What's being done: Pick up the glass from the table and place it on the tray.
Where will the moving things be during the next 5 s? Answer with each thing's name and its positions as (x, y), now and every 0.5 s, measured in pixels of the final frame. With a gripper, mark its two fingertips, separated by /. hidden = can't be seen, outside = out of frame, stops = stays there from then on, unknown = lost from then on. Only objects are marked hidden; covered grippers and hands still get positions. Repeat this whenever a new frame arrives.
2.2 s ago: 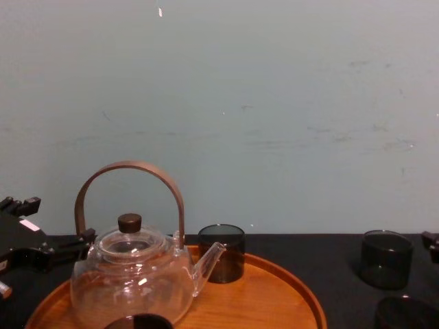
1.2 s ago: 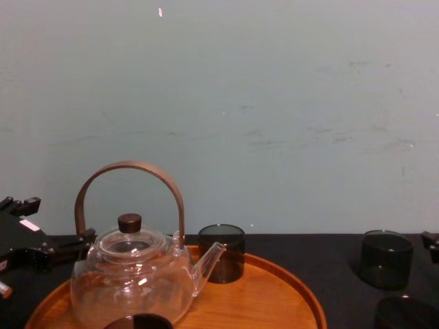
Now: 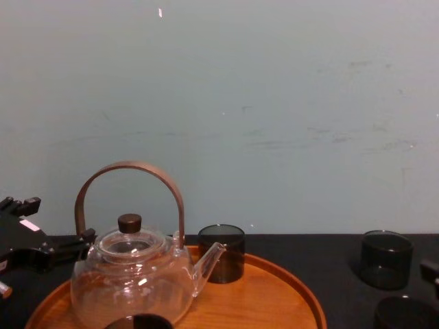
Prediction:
right gripper: (423, 269)/(438, 240) (404, 303)/(438, 270) (393, 324)/(438, 289) (388, 328)/(438, 298) (388, 328)/(438, 305) (389, 328)/(438, 310) (391, 328)/(438, 315) (390, 328)/(438, 318) (386, 328)/(437, 320) (380, 328)/(433, 320) (371, 328)/(419, 314)

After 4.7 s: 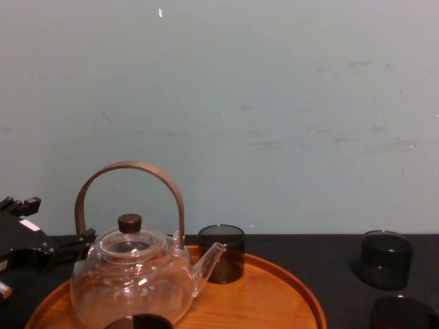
smoky gray glass cup: (403, 322) (403, 321) (403, 321) (403, 318) (400, 310) (380, 300) (333, 287) (290, 279) (264, 296) (237, 312) (226, 320)
right gripper: (378, 328)/(430, 319) (369, 328)/(415, 313) (369, 328)/(415, 313) (369, 328)/(415, 310) (367, 322)/(412, 297) (346, 313)/(393, 282) (299, 298)/(347, 265) (257, 290)/(305, 255) (230, 309)/(279, 272) (204, 328)/(253, 288) (194, 328)/(242, 299)

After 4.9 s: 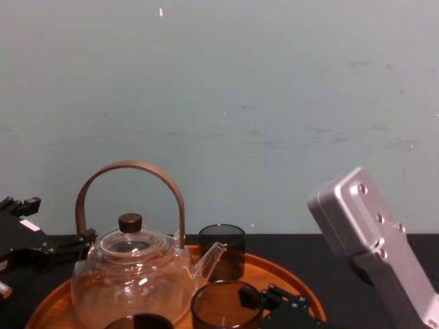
smoky gray glass cup: (227, 319) (223, 324) stops
right gripper: (195, 328)/(243, 297) (190, 328)/(238, 308) (188, 328)/(237, 319) (188, 328)/(237, 320) (189, 328)/(240, 320) (202, 328)/(254, 320) (242, 328)/(295, 323) (319, 321)/(370, 303) (384, 304)/(430, 272) (398, 284)/(438, 256) (396, 276)/(438, 249)

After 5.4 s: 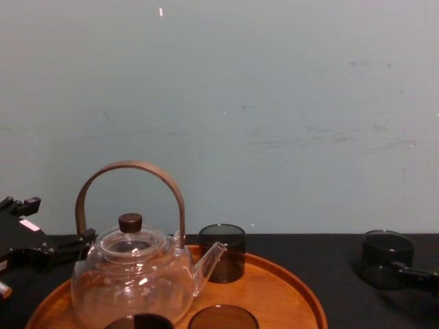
smoky gray glass cup: (386, 260) (386, 260) (386, 260) (385, 257) (386, 257) (386, 256) (386, 256) (385, 258) (381, 256) (369, 247) (351, 236)
right gripper: (394, 269)/(438, 244) (383, 265)/(431, 249) (372, 256)/(419, 241) (365, 247)/(412, 231) (365, 245)/(409, 230) (366, 244)/(407, 230) (366, 244)/(407, 230) (365, 245)/(407, 230) (361, 244)/(403, 228) (348, 236)/(391, 218) (330, 224)/(373, 205)

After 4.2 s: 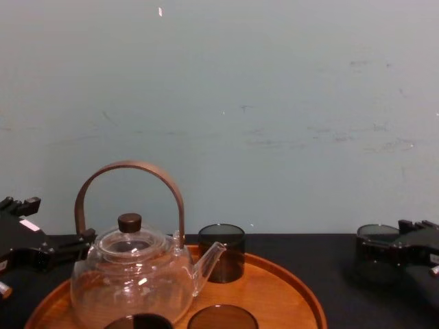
smoky gray glass cup: (379, 254) (362, 242) (344, 231) (321, 228) (299, 232) (282, 239) (266, 253) (251, 272) (249, 286) (252, 289) (251, 291)
right gripper: (359, 243)/(401, 226) (341, 231)/(384, 213) (323, 219)/(366, 200) (300, 216)/(343, 195) (278, 220)/(320, 199) (260, 229)/(303, 205) (244, 242)/(287, 218) (228, 262)/(271, 235) (224, 278)/(267, 249) (227, 280)/(270, 252) (226, 283)/(268, 254)

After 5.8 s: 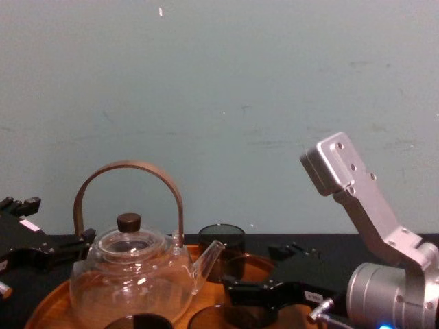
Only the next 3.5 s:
right gripper: (224, 284)/(271, 253) (235, 278)/(282, 249) (253, 284)/(300, 254) (301, 258)/(349, 231) (360, 232)/(411, 208) (406, 218)/(438, 197) (411, 217)/(438, 196) (410, 217)/(438, 196)

